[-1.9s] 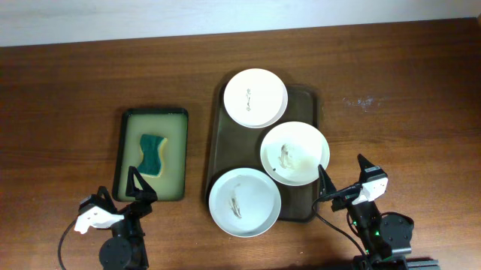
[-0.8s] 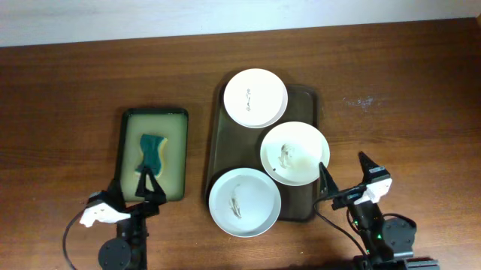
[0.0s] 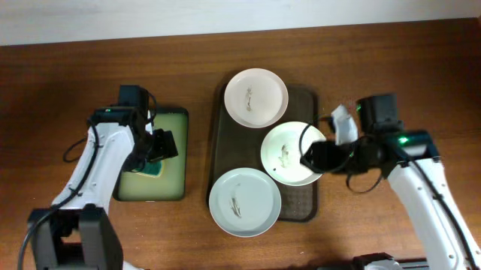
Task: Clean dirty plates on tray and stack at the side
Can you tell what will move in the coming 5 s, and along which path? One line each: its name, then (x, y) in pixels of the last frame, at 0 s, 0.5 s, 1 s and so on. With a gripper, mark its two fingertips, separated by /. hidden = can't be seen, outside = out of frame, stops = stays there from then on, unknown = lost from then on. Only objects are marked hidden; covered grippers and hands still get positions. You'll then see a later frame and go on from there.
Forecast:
green and yellow sponge: (151, 156) (151, 156) (155, 160) (236, 136) (270, 141) (299, 152) (271, 142) (310, 154) (230, 119) (177, 110) (164, 141)
cream plate: (295, 153) (295, 153) (295, 153) (297, 153) (294, 153) (301, 151) (294, 146) (301, 149) (299, 149) (295, 143) (288, 128)
robot's left gripper: (140, 162)/(171, 152) (136, 140)/(164, 135) (143, 155)/(163, 152) (181, 113)/(181, 113) (302, 150)/(302, 150) (306, 147)/(306, 147) (267, 133)/(267, 133) (320, 151)/(320, 151) (269, 116)/(269, 116) (150, 123)/(150, 123) (130, 144)/(165, 132)
robot's right gripper: (302, 161)/(322, 163) (290, 158)/(303, 158) (299, 154)/(314, 156) (325, 147)/(342, 153) (330, 156)/(331, 157) (332, 157)/(333, 157) (327, 155)/(328, 155) (332, 156)/(333, 156) (330, 156)/(331, 156) (331, 156)/(331, 156) (340, 143)/(340, 143)

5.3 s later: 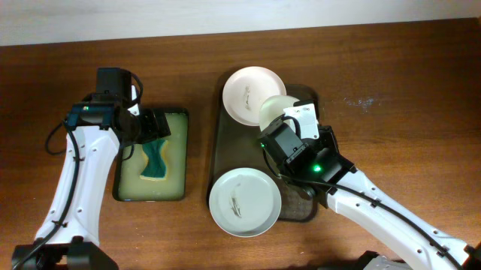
green and yellow sponge: (156, 159) (155, 159) (155, 161) (214, 148) (280, 149) (286, 161) (280, 159) (212, 137) (170, 134) (157, 154) (157, 154)
cream plate: (284, 119) (298, 146) (297, 148) (293, 148) (287, 149) (290, 151) (283, 148) (265, 144) (269, 137) (274, 125) (280, 128)
pale blue plate: (245, 202) (245, 202) (245, 202) (245, 202) (244, 203) (243, 204) (240, 203) (236, 202) stops
pale pink plate: (254, 96) (254, 96) (254, 96) (254, 96) (254, 96) (254, 95) (249, 90) (242, 83) stops
robot's left gripper: (127, 139)/(164, 127) (140, 146)/(164, 138) (146, 156)/(166, 150) (186, 137)/(186, 137) (288, 151)/(289, 151) (265, 138)/(265, 138) (290, 157)/(290, 157) (250, 131)/(250, 131) (155, 149)/(156, 149) (132, 136)/(171, 126) (133, 136)/(172, 126)
robot's right gripper: (320, 128)/(320, 128) (331, 153)/(332, 153) (330, 155)/(331, 155) (330, 154)/(331, 154) (321, 153)/(321, 153) (318, 155)/(318, 155) (321, 157)/(322, 157) (297, 141)/(304, 141) (316, 138)/(316, 138) (299, 126)/(299, 126) (294, 127)/(294, 127)

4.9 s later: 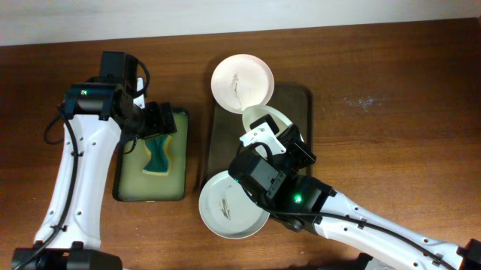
green and yellow sponge: (157, 154) (157, 154) (157, 154) (157, 154) (157, 155) (199, 156) (264, 156) (248, 150) (236, 148) (250, 152) (257, 154)
cream plate: (272, 129) (310, 125) (346, 128) (374, 134) stops
pale blue plate: (235, 203) (235, 203) (235, 203) (239, 199) (258, 175) (269, 161) (270, 158) (259, 145) (241, 135) (258, 143) (271, 150)
pale pink plate: (242, 83) (242, 83) (242, 83) (242, 83) (242, 83) (242, 83) (242, 83) (241, 79) (240, 70) stops
robot's left gripper: (133, 136)/(172, 126) (133, 137)/(172, 126) (133, 137)/(172, 126) (133, 135)/(172, 125) (142, 152)/(175, 143) (163, 135)/(163, 135) (267, 162)/(267, 162) (286, 165)/(286, 165) (234, 148)/(234, 148) (264, 169)/(264, 169) (268, 156)/(268, 156)
robot's right gripper: (294, 127)/(294, 127) (297, 126)/(297, 126) (397, 144)/(408, 160) (268, 203)/(279, 198) (301, 157)/(301, 157) (302, 158)/(303, 158) (303, 158)/(304, 158) (306, 152)/(306, 152) (292, 145)/(296, 146) (296, 150)/(300, 150) (298, 152)/(299, 152)

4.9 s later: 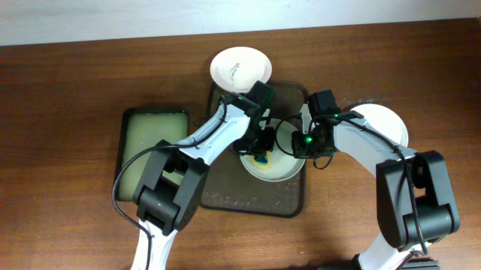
green and yellow sponge: (261, 155) (243, 150) (167, 150) (156, 156) stops
pale blue plate: (272, 150) (269, 150) (271, 152) (271, 154) (264, 150) (252, 130) (276, 122) (354, 113) (374, 133) stops
pale pink plate: (240, 70) (240, 70) (240, 70) (240, 70) (240, 70) (240, 70) (240, 70) (240, 70) (249, 79) (271, 102) (275, 108)
robot's left gripper: (263, 153)/(263, 153) (240, 149)/(240, 149) (146, 136)/(146, 136) (139, 146)/(157, 140) (131, 151)/(166, 139) stops
robot's right gripper: (298, 152)/(299, 152) (296, 153)/(297, 153) (294, 155)/(304, 154) (296, 141)/(302, 140) (302, 131)/(302, 131) (271, 127)/(271, 127) (272, 127)/(272, 127) (413, 131)/(414, 131) (263, 79)/(281, 77) (246, 113)/(261, 113) (279, 126)/(296, 140)

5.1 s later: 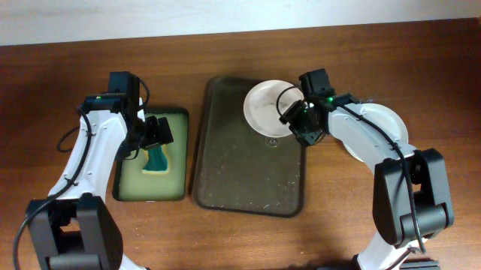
green and yellow sponge: (156, 154) (156, 154) (156, 154) (161, 152) (172, 138) (209, 144) (238, 148) (233, 147) (159, 151) (158, 164) (158, 164)
pale pink plate: (275, 108) (261, 129) (262, 156) (263, 151) (263, 151) (261, 150) (260, 150) (263, 151) (265, 152) (253, 129) (261, 129)
robot's left gripper: (131, 151)/(166, 140) (131, 151)/(166, 140) (120, 153)/(157, 145) (154, 156)/(157, 155) (172, 132)/(172, 132) (272, 153)/(272, 153) (248, 138)/(248, 138) (250, 145)/(250, 145) (159, 138)/(159, 138) (125, 143)/(164, 131) (124, 142)/(163, 130)
robot's right gripper: (284, 121)/(297, 135) (291, 138)/(291, 138) (294, 155)/(299, 155) (294, 148)/(294, 148) (294, 148)/(295, 148) (295, 149)/(295, 149) (293, 149)/(293, 149) (295, 149)/(295, 149) (297, 151)/(297, 151) (287, 130)/(287, 130) (287, 129)/(287, 129)

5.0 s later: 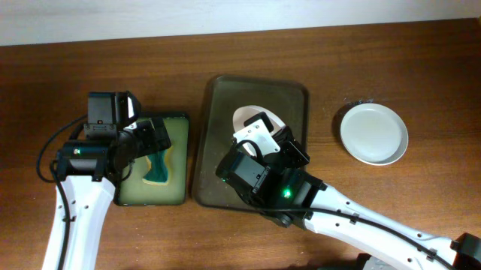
pale pink plate: (261, 129) (365, 117) (378, 129) (374, 133) stops
robot's left gripper: (124, 142)/(163, 130) (124, 142)/(164, 131) (124, 142)/(164, 131) (125, 142)/(164, 131) (124, 142)/(164, 130) (103, 144)/(146, 132) (111, 179)/(150, 171) stops
robot's right gripper: (287, 129)/(287, 129) (390, 123)/(390, 123) (354, 111)/(375, 118) (319, 172)/(358, 145) (310, 173)/(346, 157) stops

